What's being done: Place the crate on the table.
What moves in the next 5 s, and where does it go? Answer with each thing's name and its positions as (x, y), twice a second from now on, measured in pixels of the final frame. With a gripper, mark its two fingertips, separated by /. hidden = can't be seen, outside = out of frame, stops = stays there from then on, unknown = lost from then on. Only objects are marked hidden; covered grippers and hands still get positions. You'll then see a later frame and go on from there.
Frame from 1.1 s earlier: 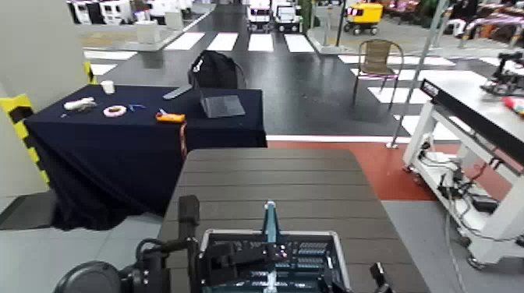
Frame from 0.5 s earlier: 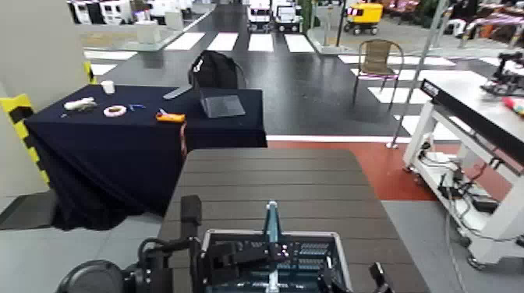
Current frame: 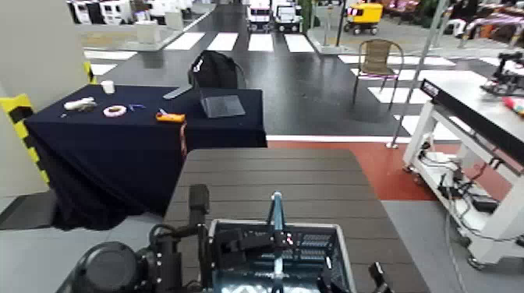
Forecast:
blue plastic crate with handle: (279, 271) (281, 255) (286, 248) (290, 241) (293, 237) (291, 239) (290, 241) stops
left gripper: (292, 237)/(291, 243) (293, 215)/(292, 221) (298, 207)/(297, 212) (304, 198)/(302, 203) (307, 194)/(306, 199) (308, 196)/(307, 202) (309, 199)/(307, 204) (311, 203)/(306, 212) (299, 197)/(289, 207) (275, 184)/(261, 190) (238, 174)/(206, 175)

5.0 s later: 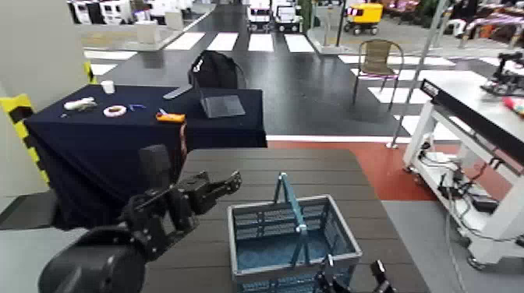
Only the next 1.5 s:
left gripper: (238, 174)/(206, 175) (219, 198)/(179, 193) (203, 228)/(157, 224) (184, 251)/(130, 250)

